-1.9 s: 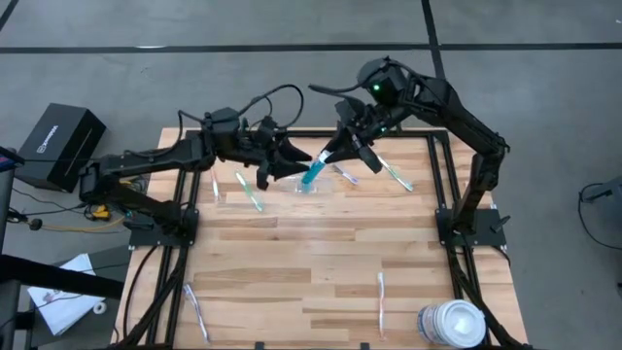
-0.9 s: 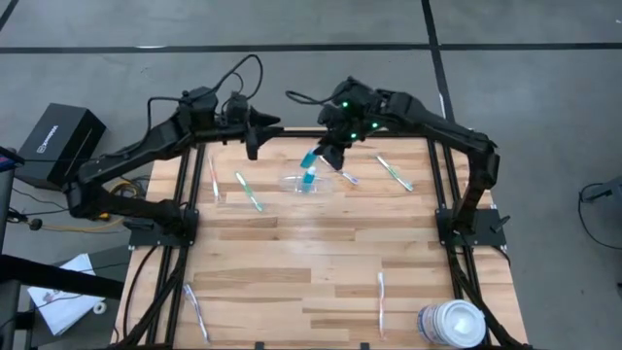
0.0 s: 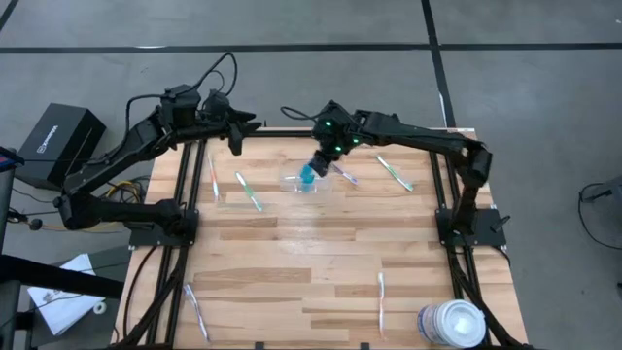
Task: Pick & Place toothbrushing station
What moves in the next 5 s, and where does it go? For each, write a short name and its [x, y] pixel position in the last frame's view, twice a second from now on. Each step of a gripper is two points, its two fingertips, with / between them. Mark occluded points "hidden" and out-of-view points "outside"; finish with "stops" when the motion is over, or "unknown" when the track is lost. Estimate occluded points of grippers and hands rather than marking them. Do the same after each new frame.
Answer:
blue toothpaste tube: [308, 170] [307, 174] [307, 177] [306, 181] [306, 176] [307, 174] [306, 183] [307, 183] [308, 183] [310, 187] [311, 190]
robot's right gripper: [309, 164]/[311, 161] [305, 168]/[307, 165] [307, 164]/[310, 161] [305, 175]/[307, 172] [306, 170]/[308, 167] [308, 166]/[310, 163] [305, 176]/[308, 173] [309, 177]/[312, 174] [311, 179]/[314, 176] [313, 185]/[316, 182] [315, 187]/[318, 184]

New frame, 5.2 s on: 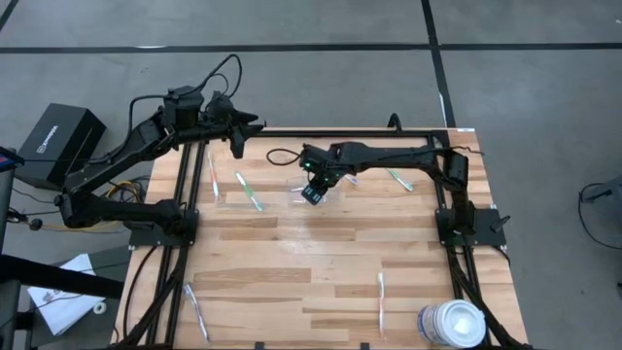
robot's left gripper: [258, 118]/[263, 126] [259, 117]/[263, 125] [259, 117]/[263, 125] [259, 117]/[263, 125] [259, 117]/[263, 125] [259, 117]/[263, 125] [259, 122]/[263, 131] [273, 153]/[276, 161] [292, 179]/[292, 179] [297, 174]/[297, 174] [280, 175]/[280, 175]
robot's right gripper: [315, 187]/[318, 184] [314, 187]/[317, 183] [310, 193]/[312, 190] [308, 194]/[312, 188] [302, 193]/[310, 183] [298, 188]/[306, 179] [303, 174]/[310, 164] [309, 148]/[316, 140] [337, 131]/[344, 123] stops

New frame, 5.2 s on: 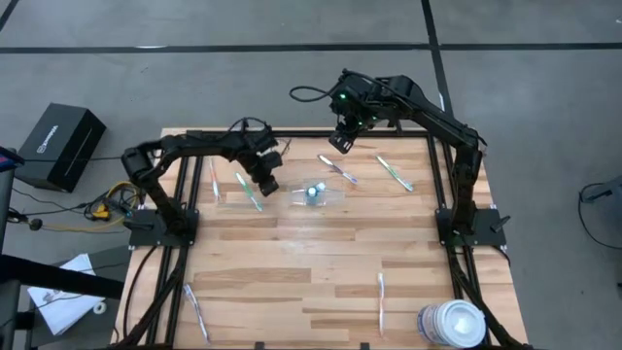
robot's left gripper: [276, 191]/[276, 191] [286, 191]/[286, 191] [291, 186]/[291, 186] stops
robot's right gripper: [340, 132]/[346, 124] [338, 132]/[344, 124] [339, 140]/[343, 135] [334, 161]/[334, 161] [327, 176]/[327, 176] [327, 180]/[327, 180] [327, 185]/[327, 185] [330, 188]/[330, 188] [329, 190]/[329, 190] [328, 186]/[328, 186] [326, 185]/[326, 185]

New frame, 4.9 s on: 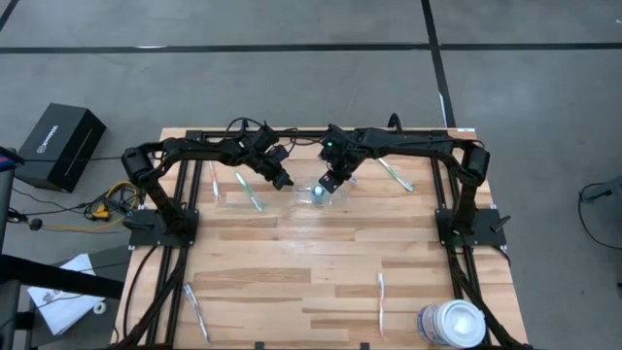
robot's right gripper: [327, 185]/[327, 185] [326, 185]/[326, 185] [324, 186]/[324, 186] [321, 175]/[321, 175] [325, 193]/[325, 193] [326, 193]/[326, 193] [326, 193]/[326, 193] [327, 191]/[327, 191] [324, 190]/[324, 190] [319, 182]/[319, 182] [312, 179]/[312, 179]

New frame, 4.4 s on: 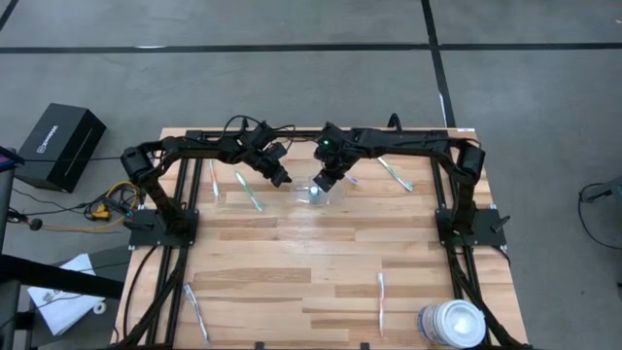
robot's left gripper: [292, 182]/[292, 182] [293, 182]/[293, 182] [293, 182]/[293, 182] [293, 179]/[293, 179] [286, 155]/[286, 155] [277, 115]/[278, 121] [270, 142]/[272, 152] [264, 172]/[264, 185] [264, 188]/[259, 199] [265, 196]/[261, 207] [264, 199]/[260, 210]
robot's right gripper: [320, 184]/[320, 184] [315, 180]/[315, 180] [311, 171]/[311, 171] [299, 148]/[299, 147] [300, 95]/[301, 92] [323, 93]/[324, 89] [398, 96]/[399, 90] [412, 100]/[413, 93] [399, 112]/[398, 105] stops

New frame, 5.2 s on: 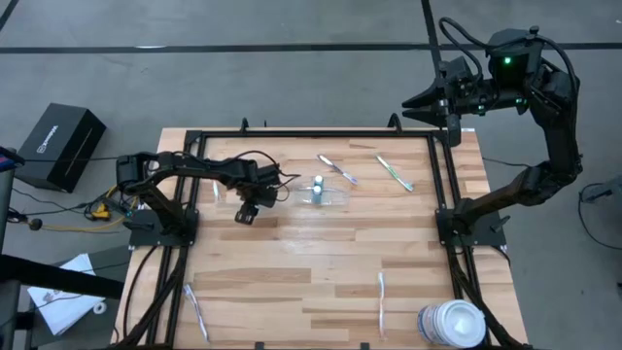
green and white toothbrush: [249, 192] [246, 195] [248, 192] [288, 153] [305, 167] [306, 173] [304, 180] [304, 182] [306, 186] stops
robot's left gripper: [261, 201]/[257, 212] [261, 208]/[260, 209] [265, 196]/[265, 196] [284, 133]/[284, 133] [304, 151]/[304, 151] [308, 159]/[308, 159] [305, 168]/[305, 168] [305, 167]/[307, 171] [305, 166]/[309, 177] [276, 153]/[281, 160] [221, 169]/[232, 171]
robot's right gripper: [402, 113]/[401, 106] [402, 113]/[401, 106] [401, 108]/[401, 100] [400, 97]/[400, 88] [400, 98]/[400, 90] [401, 99]/[400, 91] [401, 103]/[400, 95] [401, 104]/[400, 95] [401, 103]/[400, 95] [400, 94]/[400, 85] [400, 94]/[400, 85]

